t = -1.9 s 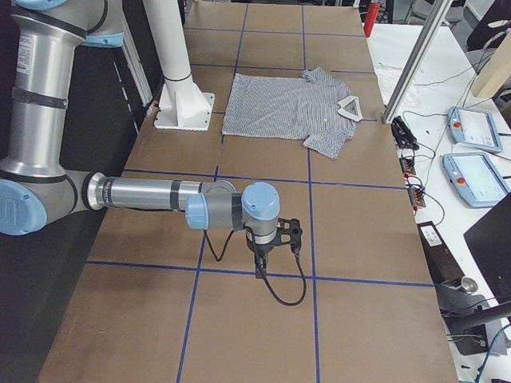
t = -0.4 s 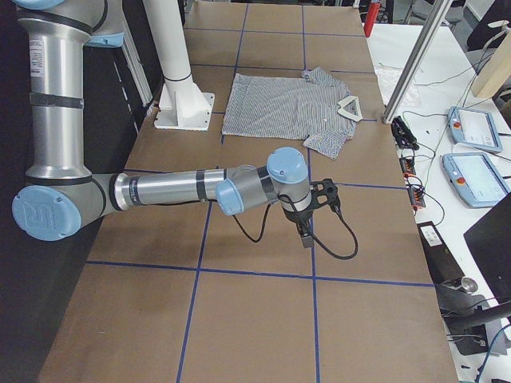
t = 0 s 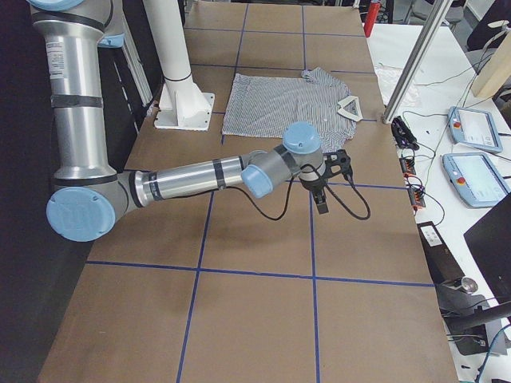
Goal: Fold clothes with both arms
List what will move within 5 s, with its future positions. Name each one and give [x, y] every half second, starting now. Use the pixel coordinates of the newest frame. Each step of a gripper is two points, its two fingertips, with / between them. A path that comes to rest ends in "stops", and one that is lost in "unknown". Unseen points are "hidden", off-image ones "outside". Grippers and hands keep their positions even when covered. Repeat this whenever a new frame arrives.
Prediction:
robot's right gripper: [315, 192]/[322, 216] [336, 150]/[338, 170] [337, 137]/[337, 154] [335, 143]/[335, 158] [334, 149]/[333, 161] [334, 149]/[334, 160] [334, 150]/[334, 160] [334, 151]/[334, 151] [336, 139]/[336, 139] [331, 117]/[331, 117] [329, 111]/[329, 111]

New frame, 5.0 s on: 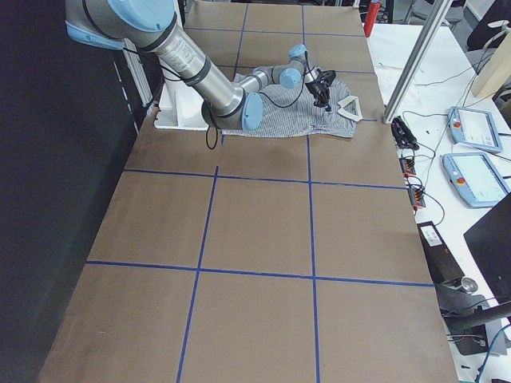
robot's left gripper: outside outside outside outside [323, 10]/[318, 15] [322, 39]/[321, 43] [318, 57]/[319, 60] [321, 67]/[322, 71] stops
robot's right gripper: [329, 111]/[329, 111] [330, 108]/[328, 111] [335, 98]/[332, 109] [335, 101]/[337, 113] [343, 122]/[350, 138] [344, 159]/[355, 178] [342, 171]/[354, 191] [341, 174]/[353, 194] stops

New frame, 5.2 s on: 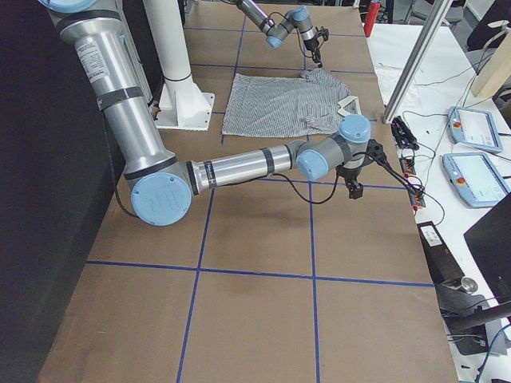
robot's left gripper: [320, 70]/[320, 70] [322, 69]/[322, 69] [325, 77]/[325, 77] [327, 92]/[327, 92] [326, 90]/[326, 93] [313, 74]/[311, 82] [292, 67]/[288, 73] [264, 67]/[261, 73] [242, 75]/[241, 80] stops
robot's right gripper: [340, 176]/[352, 196] [339, 178]/[351, 198] [339, 178]/[350, 199] [339, 179]/[350, 200] [339, 175]/[350, 196] [323, 138]/[326, 158] [275, 109]/[273, 127] [237, 111]/[232, 126] [229, 115]/[224, 129] stops

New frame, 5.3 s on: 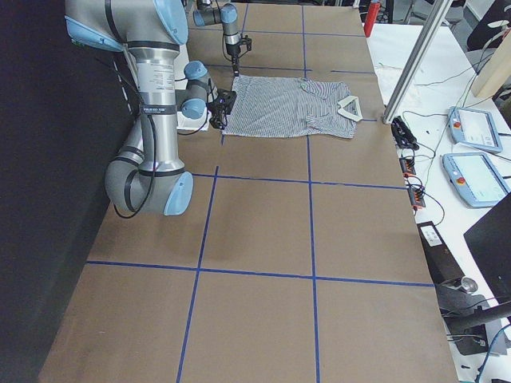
striped polo shirt: [290, 108] [290, 108] [290, 108] [290, 108] [290, 108] [290, 108] [290, 108] [290, 108] [290, 108] [280, 104] [270, 100]
robot's left gripper: [238, 76]/[238, 79] [238, 76]/[237, 79] [238, 77]/[237, 79] [237, 78]/[237, 78] [237, 78]/[237, 78] [237, 78]/[237, 78] [237, 78]/[237, 78] [237, 78]/[237, 78] [237, 78]/[237, 78] [234, 70]/[234, 70] [222, 43]/[222, 43]
robot's right gripper: [229, 115]/[224, 129] [229, 116]/[224, 130] [229, 117]/[224, 130] [228, 117]/[223, 130] [223, 123]/[219, 132] [223, 128]/[219, 136] [225, 130]/[222, 137] [226, 130]/[223, 136] [227, 132]/[226, 132] [227, 121]/[227, 121] [213, 102]/[213, 102]

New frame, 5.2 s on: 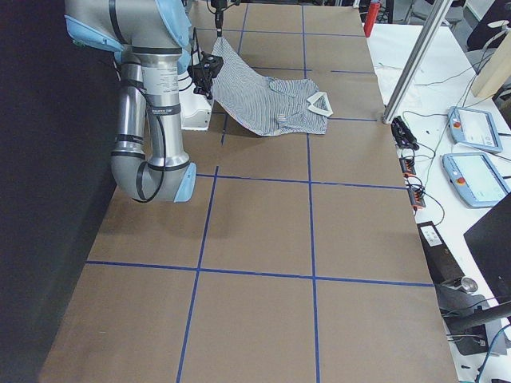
striped polo shirt: [267, 99] [275, 102] [283, 105] [288, 106] [291, 106] stops
robot's left gripper: [221, 40]/[220, 40] [240, 43]/[240, 43] [268, 44]/[268, 44] [289, 49]/[289, 49] [302, 65]/[302, 65] [305, 72]/[305, 72] [306, 72]/[306, 72] [306, 71]/[305, 72] [298, 59]/[294, 67] [278, 61]/[276, 66] [265, 75]/[265, 78]
robot's right gripper: [211, 100]/[211, 100] [234, 98]/[233, 98] [265, 95]/[265, 96] [292, 106]/[292, 106] [308, 119]/[307, 119] [311, 129]/[311, 129] [314, 130]/[314, 130] [316, 131]/[315, 132] [318, 125]/[316, 138] [313, 131]/[313, 146] [313, 131]/[313, 147]

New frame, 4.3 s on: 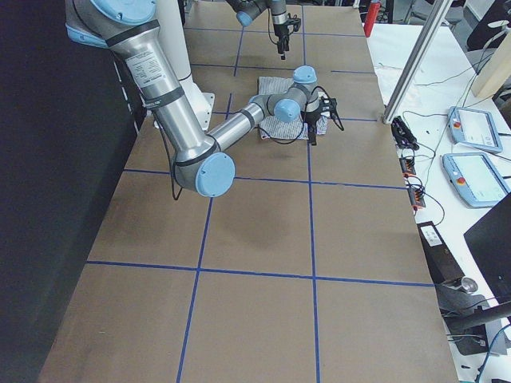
striped polo shirt: [293, 109] [293, 109] [293, 109] [293, 109] [293, 109] [293, 109] [293, 109] [293, 109] [293, 105] [295, 101] [313, 90]
robot's left gripper: [286, 55]/[282, 63] [270, 71]/[269, 74] [261, 79]/[261, 82] [260, 80]/[260, 83] [260, 79]/[260, 82] [260, 80]/[260, 82] [260, 80]/[260, 82] [260, 80]/[260, 82] [261, 80]/[261, 80] [286, 70]/[286, 70] [328, 64]/[328, 64]

